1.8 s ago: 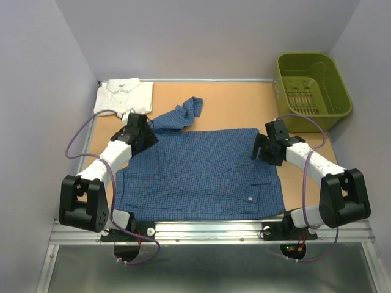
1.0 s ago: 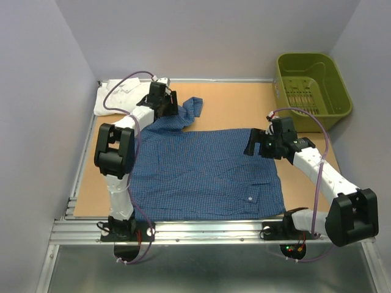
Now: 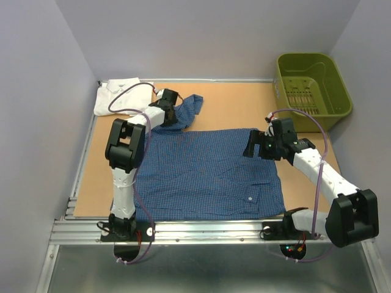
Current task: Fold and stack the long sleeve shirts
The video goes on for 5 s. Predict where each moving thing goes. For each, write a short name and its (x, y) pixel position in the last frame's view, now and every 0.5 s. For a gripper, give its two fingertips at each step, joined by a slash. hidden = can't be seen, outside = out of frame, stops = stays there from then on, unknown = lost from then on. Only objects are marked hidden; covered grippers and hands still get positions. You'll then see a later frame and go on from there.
robot's left gripper: (167, 125)/(172, 123) (160, 114)/(173, 111) (165, 110)/(177, 107) (170, 114)/(170, 114) (164, 101)/(164, 101) (162, 156)/(163, 155) (141, 166)/(152, 156) (134, 147)/(144, 139) (138, 147)/(148, 141) stops
robot's right gripper: (243, 154)/(261, 156) (243, 155)/(260, 157) (243, 155)/(260, 157) (243, 154)/(260, 157) (243, 154)/(260, 156) (243, 153)/(261, 155) (247, 148)/(266, 152) (246, 128)/(263, 136) (245, 126)/(258, 134) (240, 122)/(251, 130) (239, 123)/(249, 130)

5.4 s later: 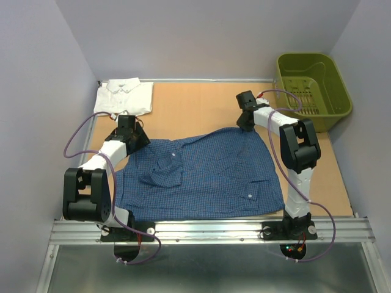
robot's left gripper: (137, 148)/(147, 142) (136, 149)/(145, 144) (141, 148)/(141, 148) (134, 144)/(134, 144) (135, 155)/(135, 155) (134, 165)/(135, 164) (131, 163)/(133, 162) stops
robot's right gripper: (243, 127)/(245, 128) (244, 128)/(244, 128) (243, 129)/(243, 129) (247, 125)/(247, 125) (254, 146)/(254, 146) (255, 154)/(261, 159) (254, 148)/(262, 151) (248, 147)/(256, 149) (253, 146)/(253, 146) (265, 134)/(265, 134) (260, 141)/(269, 146)

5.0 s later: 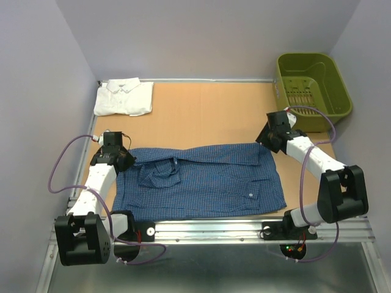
robot's left gripper: (132, 163)/(132, 163) (133, 164)/(133, 163) (133, 164)/(133, 163) (133, 164)/(133, 163) (129, 159)/(129, 159) (131, 169)/(131, 169) (130, 178)/(137, 172) (119, 155)/(131, 147) (121, 149)/(137, 140) (115, 152)/(132, 142) (114, 152)/(131, 141)
robot's right gripper: (260, 141)/(269, 146) (257, 156)/(264, 163) (255, 162)/(261, 169) (258, 162)/(258, 162) (261, 154)/(261, 154) (266, 160)/(266, 160) (265, 171)/(271, 175) (258, 155)/(265, 158) (216, 162)/(226, 162) (172, 167)/(183, 165) (180, 166)/(182, 166)

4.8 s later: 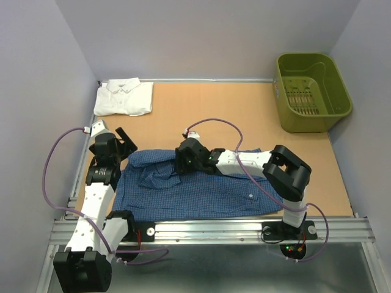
robot's left gripper: (114, 152)/(131, 142) (114, 151)/(130, 141) (112, 151)/(129, 141) (113, 151)/(130, 141) (129, 156)/(144, 147) (136, 164)/(148, 155) (138, 167)/(149, 159) (138, 169)/(148, 161) stops
robot's right gripper: (176, 168)/(185, 166) (177, 163)/(177, 163) (181, 183)/(181, 183) (191, 206)/(201, 199) (238, 156)/(252, 159) (264, 158)/(272, 163) (262, 159)/(269, 163) (256, 162)/(263, 166) (256, 165)/(257, 165) (264, 157)/(264, 157) (265, 155)/(272, 159)

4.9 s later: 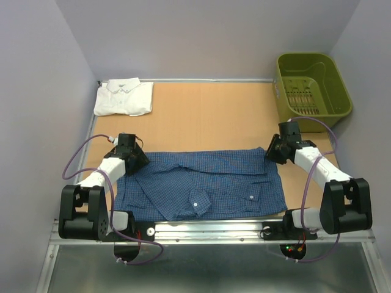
robot's left gripper: (136, 170)/(146, 163) (137, 170)/(147, 163) (136, 170)/(147, 163) (137, 171)/(146, 164) (133, 169)/(142, 162) (130, 162)/(139, 156) (134, 162)/(141, 158) (138, 161)/(138, 160) (134, 164)/(134, 164) (130, 170)/(135, 168) (137, 161)/(146, 155)
robot's right gripper: (266, 156)/(272, 159) (261, 167)/(268, 173) (262, 171)/(264, 172) (271, 167)/(271, 167) (265, 167)/(274, 173) (256, 147)/(267, 153) (250, 146)/(260, 152) (251, 155)/(261, 160) (254, 156)/(265, 162) (259, 154)/(270, 160) (254, 150)/(263, 155)

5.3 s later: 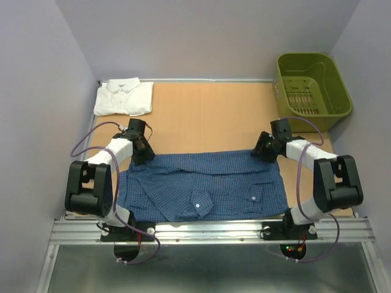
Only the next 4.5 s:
blue checked shirt: (202, 186) (198, 164) (199, 156) stops
robot's left gripper: (144, 162)/(151, 158) (144, 139)/(151, 135) (126, 126)/(143, 116) (112, 145)/(131, 135) (112, 150)/(131, 140) stops
robot's right gripper: (251, 154)/(260, 159) (245, 129)/(254, 133) (216, 132)/(228, 128) (196, 166)/(204, 157) (197, 186)/(203, 178) (198, 191)/(203, 184) (202, 187)/(209, 176) (198, 186)/(206, 172) (194, 184)/(199, 174) (197, 179)/(201, 172)

